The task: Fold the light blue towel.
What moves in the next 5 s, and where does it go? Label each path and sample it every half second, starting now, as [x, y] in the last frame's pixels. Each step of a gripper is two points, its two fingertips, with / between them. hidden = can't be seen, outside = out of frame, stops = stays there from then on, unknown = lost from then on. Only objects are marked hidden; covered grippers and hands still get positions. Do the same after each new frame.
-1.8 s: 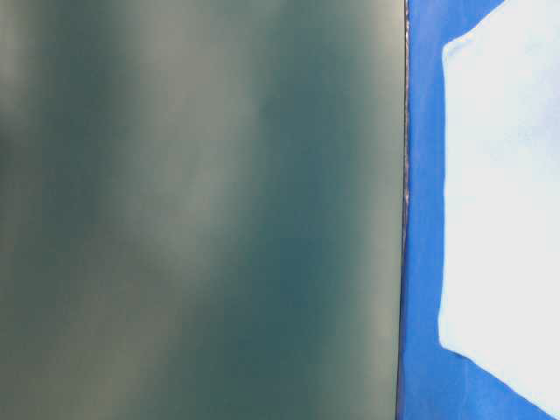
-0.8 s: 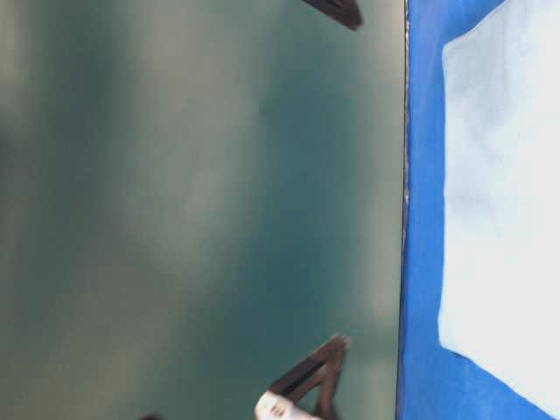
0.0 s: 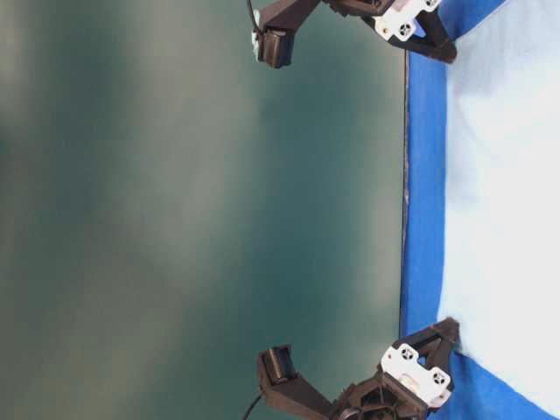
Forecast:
light blue towel: [506, 199] [502, 199] [490, 199] [502, 201] [516, 204] [530, 208] [533, 208] [533, 208] [535, 208] [536, 208] [509, 206]
left gripper: [458, 325]/[452, 319] [441, 327]/[435, 322] [429, 331]/[423, 326] [459, 369]/[451, 362] [503, 391]/[496, 387] [548, 413]/[541, 412] [522, 406]/[514, 398] [492, 375]/[469, 370] [517, 364]/[497, 358] [543, 367]/[535, 358] [490, 365]/[483, 356]
right gripper: [452, 61]/[456, 54] [438, 61]/[443, 54] [412, 60]/[417, 53] [438, 32]/[442, 25] outside outside outside [482, 16]/[487, 6] [510, 10]/[514, 3] [534, 6]/[537, 0] outside

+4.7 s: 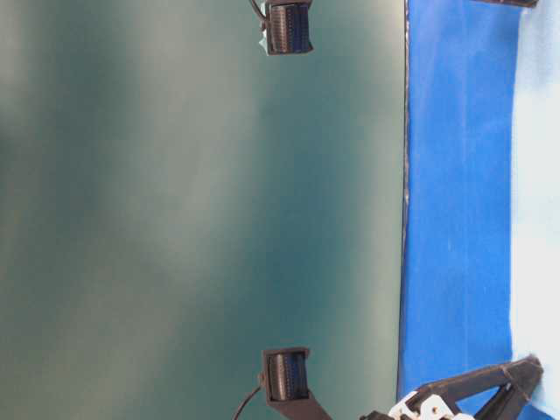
light blue towel: [536, 208] [485, 205] [434, 201] [440, 203] [442, 145] [463, 121] [451, 42] [447, 39] [498, 98] [497, 125] [502, 144]
left gripper: [541, 367]/[534, 357] [448, 363]/[441, 354] [355, 360]/[348, 352] [353, 347]/[344, 338] [372, 193]/[361, 185] [376, 92]/[365, 84] [379, 0]/[368, 0] [435, 15]/[424, 14] [509, 94]/[497, 86] [540, 139]/[525, 129] [555, 170]/[537, 159]
right gripper: [534, 6]/[537, 0] outside outside outside [319, 84]/[325, 76] [308, 149]/[314, 142] [326, 88]/[331, 81] [347, 76]/[352, 69] [365, 164]/[369, 157] [373, 178]/[378, 170] [387, 174]/[393, 167]

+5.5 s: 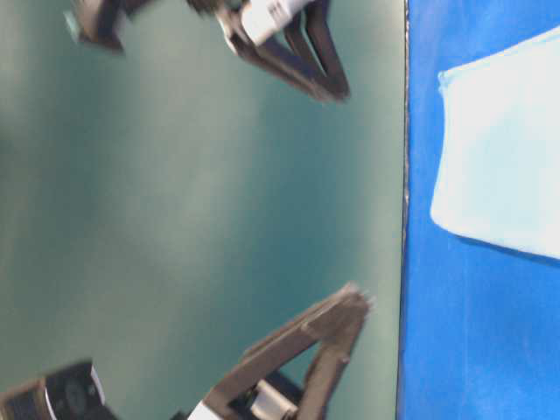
light blue towel: [502, 149] [502, 149] [502, 149] [502, 149] [502, 149] [505, 149] [503, 147] [503, 144] [503, 140] [502, 136] [524, 139]
left gripper: [368, 303]/[353, 287] [279, 393]/[269, 386] [288, 372]/[277, 366] [321, 266]/[310, 261] [418, 216]/[410, 211] [461, 214]/[455, 208] [455, 214]/[450, 211] [461, 220]/[455, 216] [471, 227]/[463, 221] [481, 234]/[471, 226] [538, 247]/[536, 238]
right gripper: [325, 101]/[346, 95] outside outside [351, 54]/[358, 48] [435, 93]/[441, 86] [459, 104]/[464, 94] [453, 101]/[457, 92] [451, 85]/[456, 76] [450, 65]/[456, 55] [450, 45]/[457, 35] [524, 36]/[531, 27]

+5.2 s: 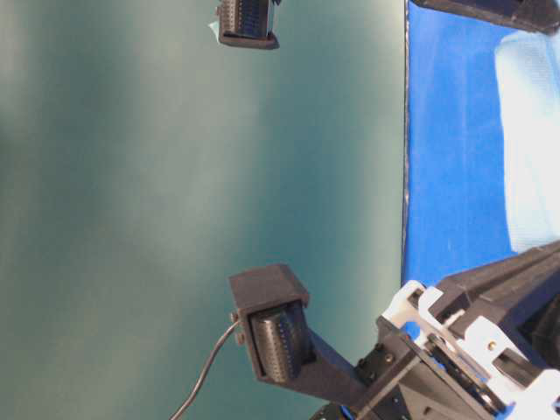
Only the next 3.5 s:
left gripper: [558, 252]/[558, 242] [525, 291]/[490, 266] [504, 313]/[448, 280] outside outside outside outside outside
right gripper: [552, 33]/[558, 24] [464, 17]/[480, 9] [411, 7]/[434, 0] outside outside outside outside outside

